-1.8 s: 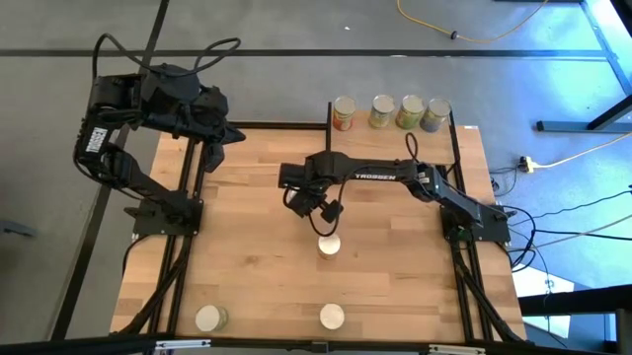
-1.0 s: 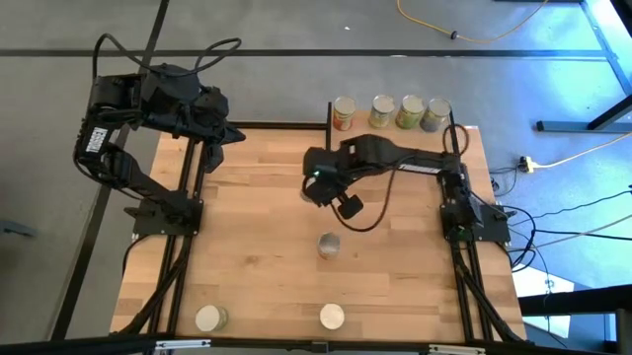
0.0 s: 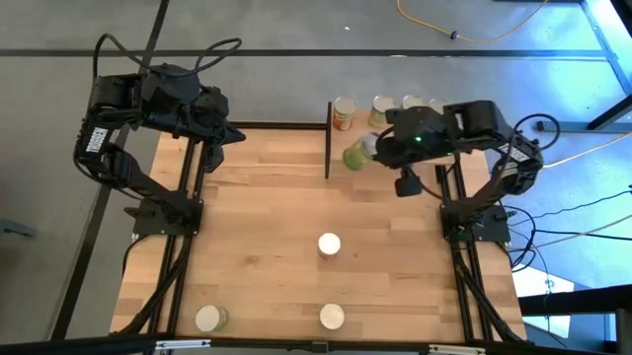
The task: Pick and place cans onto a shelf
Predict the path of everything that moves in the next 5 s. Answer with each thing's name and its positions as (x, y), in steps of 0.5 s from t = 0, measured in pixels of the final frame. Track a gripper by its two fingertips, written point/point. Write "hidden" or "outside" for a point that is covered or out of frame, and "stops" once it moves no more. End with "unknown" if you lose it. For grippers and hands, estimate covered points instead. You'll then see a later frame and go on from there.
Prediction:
green-labelled can: (361, 152) (398, 152) (428, 149) (440, 147) (439, 146) stops
robot's right gripper: (374, 160)/(374, 160) (410, 157)/(410, 157) (435, 155)/(435, 155) (442, 153)/(442, 153) (440, 152)/(440, 152) (437, 152)/(438, 152) (437, 150)/(437, 150) (437, 151)/(437, 151) (436, 150)/(436, 149) (435, 152)/(435, 150) (434, 146)/(436, 142)

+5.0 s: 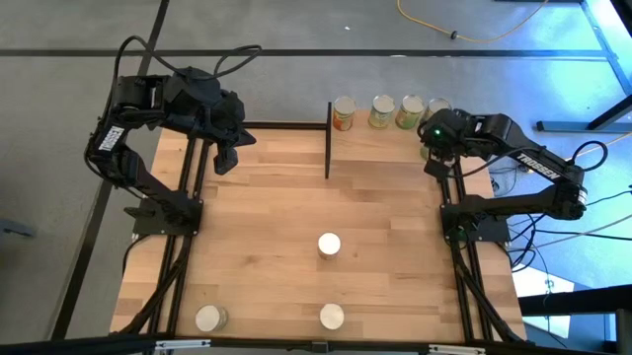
robot's left gripper: (255, 142)/(255, 142) (255, 142)/(255, 142) (255, 142)/(255, 142) (255, 141)/(255, 141) (255, 141)/(255, 141) (255, 141)/(255, 141) (269, 153)/(270, 158) (304, 201)/(302, 205) (320, 238)/(317, 240) (323, 252)/(320, 254) (326, 253)/(323, 255)
robot's right gripper: (434, 146)/(436, 142) (434, 137)/(436, 133) (426, 159)/(426, 159) (431, 158)/(431, 157) (433, 152)/(433, 152) (417, 156)/(417, 156) (418, 149)/(418, 148) (424, 145)/(424, 145) (427, 145)/(427, 145) stops

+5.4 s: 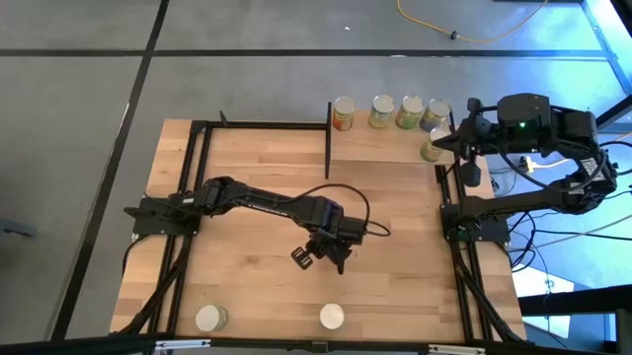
red-labelled can: hidden hidden hidden hidden hidden (348, 179) (346, 158) (341, 147) (344, 147) (348, 144) (352, 141)
robot's left gripper: (326, 251)/(323, 254) (326, 252)/(323, 254) (329, 246)/(327, 249) (331, 239)/(331, 239) (337, 228)/(337, 228) (340, 193)/(340, 193) (341, 159)/(341, 159) (330, 148)/(330, 148) (335, 148)/(335, 148) (337, 145)/(337, 145) (344, 144)/(344, 144)

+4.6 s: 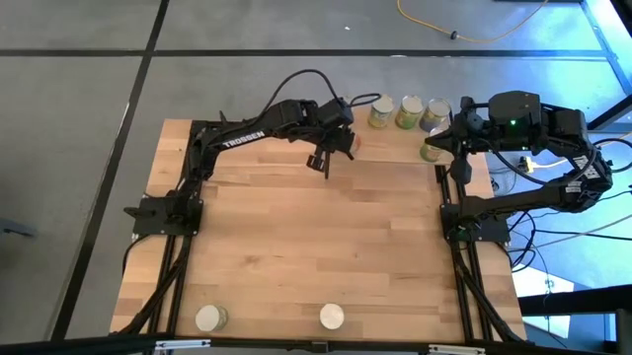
red-labelled can: (349, 143) (353, 141) (352, 141) (351, 141) (350, 141) (355, 193) hidden (336, 245) stops
robot's left gripper: (340, 143)/(340, 143) (343, 142)/(343, 142) (339, 143)/(339, 143) (341, 145)/(341, 145) (340, 143)/(340, 143) (346, 191)/(346, 191) (345, 198)/(345, 200) (339, 198)/(338, 201) (323, 210)/(322, 213) (303, 198)/(303, 201) (285, 183)/(284, 186)
robot's right gripper: (424, 142)/(424, 142) (424, 142)/(424, 142) (424, 142)/(424, 142) (424, 142)/(424, 142) (424, 142)/(424, 142) (424, 142)/(424, 142) (424, 142)/(424, 142) (424, 142)/(424, 142) (414, 170)/(414, 169) (385, 193)/(385, 192) (371, 218)/(371, 217)

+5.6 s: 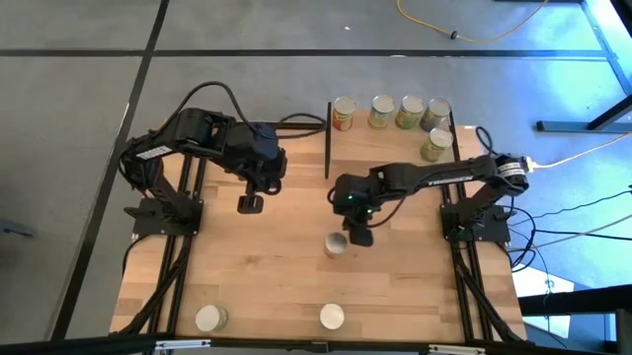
red-labelled can: (336, 245) (336, 245) (335, 245) (333, 245) (332, 246) (337, 243) (344, 237) (353, 227) (363, 202) (369, 167) (377, 147)
robot's right gripper: (344, 230)/(343, 227) (338, 234)/(338, 231) (339, 234)/(339, 231) (338, 236)/(338, 233) (335, 232)/(335, 231) (338, 227)/(338, 227) (344, 227)/(344, 227) (351, 219)/(351, 219) (365, 194)/(365, 194) (371, 153)/(371, 153) (384, 131)/(384, 131)

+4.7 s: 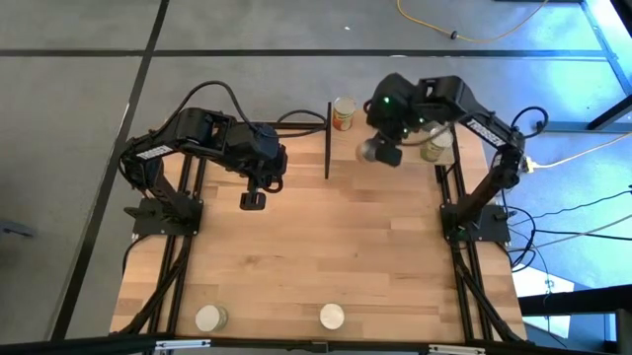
red-labelled can: (370, 151) (381, 144) stops
robot's right gripper: (376, 139)/(376, 139) (385, 131)/(385, 131) (388, 132)/(388, 131) (390, 126)/(390, 125) (391, 127)/(391, 126) (391, 127)/(392, 127) (391, 129)/(392, 125) (389, 121)/(391, 117) (367, 137)/(367, 136) (367, 138)/(367, 137) (373, 137)/(373, 137)

